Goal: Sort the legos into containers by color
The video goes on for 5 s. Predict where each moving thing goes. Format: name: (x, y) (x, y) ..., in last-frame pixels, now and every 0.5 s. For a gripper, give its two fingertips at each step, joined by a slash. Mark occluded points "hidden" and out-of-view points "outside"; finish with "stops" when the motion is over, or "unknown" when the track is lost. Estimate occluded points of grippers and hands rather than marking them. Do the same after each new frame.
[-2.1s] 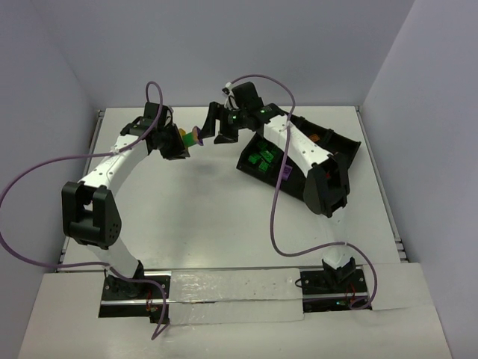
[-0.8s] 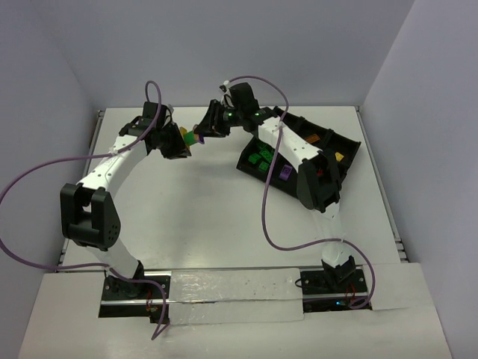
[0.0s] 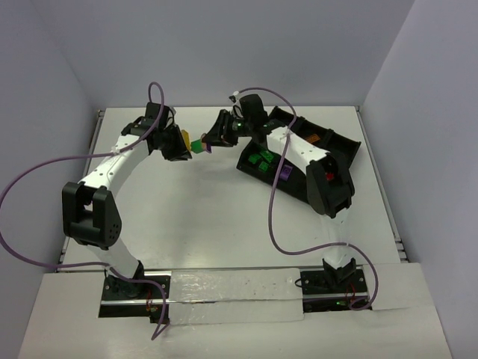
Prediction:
long yellow lego plate: (186, 140) (180, 143) (172, 175) (170, 175) (170, 175) (170, 175) (170, 175) (170, 175) (170, 175) hidden hidden
green lego brick: (197, 147) (204, 153) (223, 154) (234, 161) (237, 171) (236, 170) (238, 182) (237, 180) hidden (234, 180) hidden
purple lego with orange print: (206, 144) (214, 149) (232, 151) (243, 158) (246, 166) (245, 164) (247, 175) (246, 173) (246, 171) (253, 169) (276, 169)
robot's left gripper: (189, 158)/(191, 157) (184, 159)/(186, 158) (165, 184)/(176, 181) (167, 162)/(190, 157) (201, 156)/(217, 159) (221, 163)/(235, 178) (230, 165)/(243, 180) (232, 166)/(244, 180) (238, 173)/(242, 179) (229, 180)/(234, 185) (224, 174)/(230, 177)
robot's right gripper: (204, 141)/(209, 143) (210, 147)/(216, 149) (228, 148)/(234, 151) (241, 153)/(246, 156) (243, 163)/(248, 166) (241, 161)/(246, 165) (242, 172)/(247, 175) (241, 169)/(246, 173) (240, 166)/(245, 170) (252, 158)/(257, 163) (284, 160)/(292, 164)

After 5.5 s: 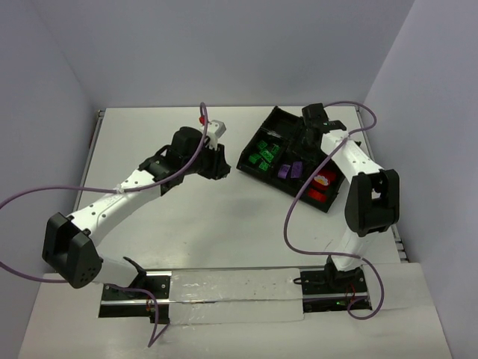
green lego brick: hidden (208, 195) (209, 195) hidden hidden hidden (223, 167) (226, 167) (226, 167) (234, 156) (252, 145)
robot's left gripper: (223, 167)/(229, 170) (210, 187)/(217, 189) (202, 191)/(222, 193) (205, 194)/(221, 197) (205, 193)/(219, 196) (206, 194)/(214, 195) (218, 173)/(225, 175) (222, 172)/(228, 174) (221, 171)/(228, 174) (221, 170)/(228, 172) (219, 166)/(225, 168)
robot's right gripper: (290, 156)/(305, 163) (290, 149)/(307, 156) (286, 152)/(302, 158) (283, 154)/(299, 160) (279, 156)/(296, 161) (275, 153)/(292, 158) (243, 154)/(259, 160) (226, 155)/(239, 164) (223, 164)/(231, 169) (228, 160)/(231, 165) (252, 125)/(258, 128)

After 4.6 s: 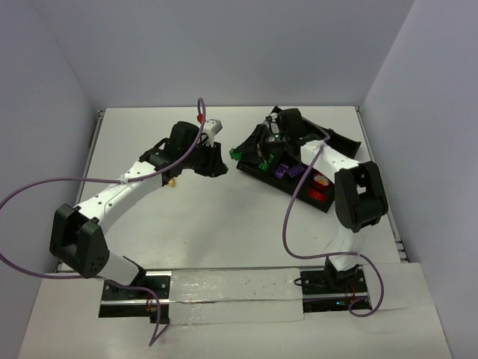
long yellow lego plate: (170, 175) (170, 175) (170, 175) (170, 175) hidden (170, 175) hidden hidden (173, 174) (178, 165) (191, 150)
green lego brick: (236, 154) (256, 143) (261, 147) (260, 159) (264, 160) stops
robot's left gripper: (219, 169)/(226, 171) (221, 162)/(227, 163) (229, 147)/(236, 147) (245, 145)/(252, 145) (250, 146)/(269, 145) (214, 140)/(237, 139) (161, 186)/(178, 180) (169, 194)/(179, 191) (171, 183)/(176, 182) (174, 179)/(176, 178) (190, 167)/(192, 166)
robot's right gripper: (234, 152)/(237, 158) (256, 128)/(263, 132) (259, 146)/(275, 151) (286, 136)/(303, 143) (299, 139)/(316, 147) (291, 141)/(309, 148) (277, 144)/(294, 149) (273, 140)/(291, 145) (269, 134)/(287, 139) (265, 136)/(282, 140) (252, 132)/(268, 137)

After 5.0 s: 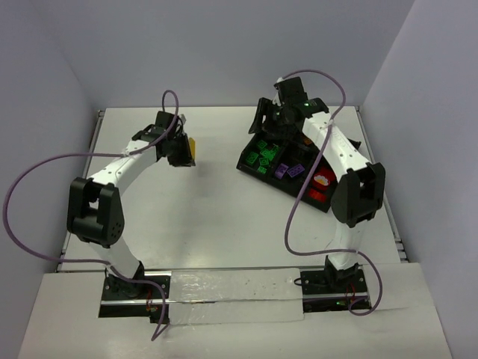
long yellow lego plate: (192, 149) (219, 133) (209, 120) (202, 149) (203, 161) (212, 173) (220, 180) (220, 180) (219, 180) (217, 179) (220, 185)
round purple lego with blue flower print: hidden (213, 132) (203, 120) (194, 147) (196, 156) (207, 167) (214, 174) (214, 174) (214, 174) (213, 174) (252, 146)
robot's left gripper: (192, 165)/(194, 164) (218, 151)/(220, 150) (209, 134)/(210, 134) (198, 168)/(199, 168) (191, 179)/(193, 180) (204, 188)/(206, 190) (209, 191)/(210, 193) (208, 191)/(209, 193) (209, 191)/(210, 193) (207, 191)/(208, 193) (210, 197)/(211, 198)
robot's right gripper: (250, 133)/(265, 138) (239, 134)/(253, 140) (243, 121)/(256, 127) (245, 125)/(260, 131) (234, 140)/(247, 146) (229, 153)/(242, 159) (215, 162)/(226, 166) (214, 172)/(223, 177) (213, 174)/(218, 178) (209, 170)/(214, 175) (230, 138)/(236, 143)

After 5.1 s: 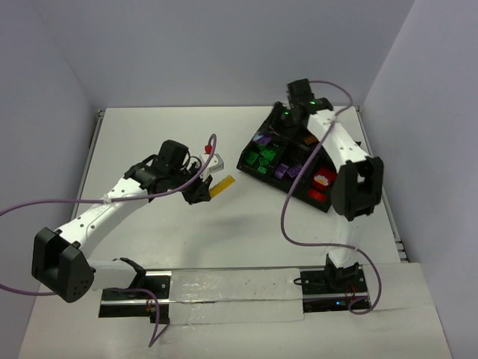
long yellow lego plate: (221, 187) (230, 173) (239, 157) (238, 153) (238, 153) (238, 153) (243, 153) (269, 145) (310, 131) (338, 132) (347, 140)
round purple lego with blue flower print: (262, 138) (275, 152) (288, 166) (291, 178) stops
robot's left gripper: (210, 196)/(211, 198) (225, 172)/(226, 173) (230, 170)/(232, 171) (229, 166)/(231, 167) (230, 165)/(231, 167) (229, 165)/(231, 166) (230, 164)/(232, 166) (203, 147)/(226, 153) (181, 140)/(206, 138) (173, 143)/(197, 137) (168, 141)/(193, 135)
robot's right gripper: (260, 135)/(267, 140) (300, 152)/(308, 155) (294, 152)/(311, 158) (272, 135)/(287, 140) (238, 137)/(250, 144) (234, 140)/(245, 148) (235, 142)/(240, 146) (273, 132)/(280, 137) (312, 118)/(320, 123) (344, 121)/(352, 127) (366, 127)/(373, 133)

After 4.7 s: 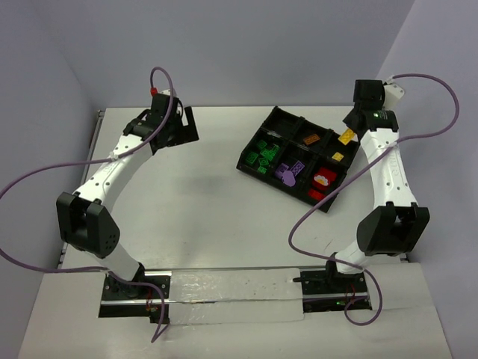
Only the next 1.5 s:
long yellow lego plate: (349, 134) (345, 144) stops
robot's right gripper: (355, 123)/(363, 129) (358, 133)/(365, 139) (350, 135)/(356, 141) (344, 130)/(360, 144)

